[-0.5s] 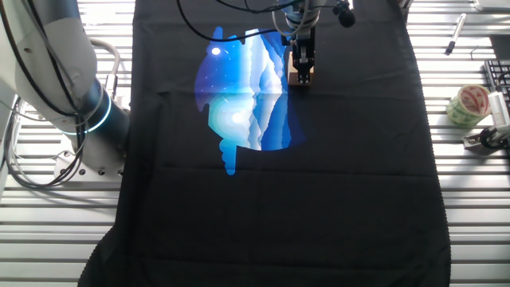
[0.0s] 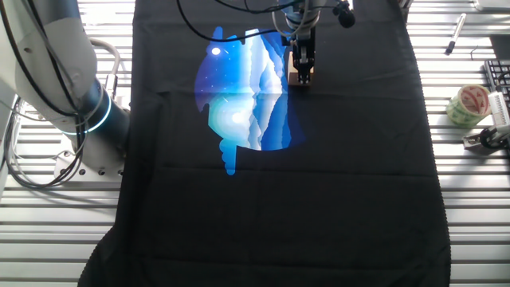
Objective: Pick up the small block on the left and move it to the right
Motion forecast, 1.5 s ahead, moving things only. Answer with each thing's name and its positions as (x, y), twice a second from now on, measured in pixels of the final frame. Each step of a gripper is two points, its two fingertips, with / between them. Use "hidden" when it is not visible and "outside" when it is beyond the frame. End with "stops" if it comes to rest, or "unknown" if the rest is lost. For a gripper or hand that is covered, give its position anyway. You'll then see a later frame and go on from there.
black robot gripper: (304, 83)/(302, 65) (306, 76)/(305, 58) (309, 70)/(307, 51) (310, 69)/(308, 49)

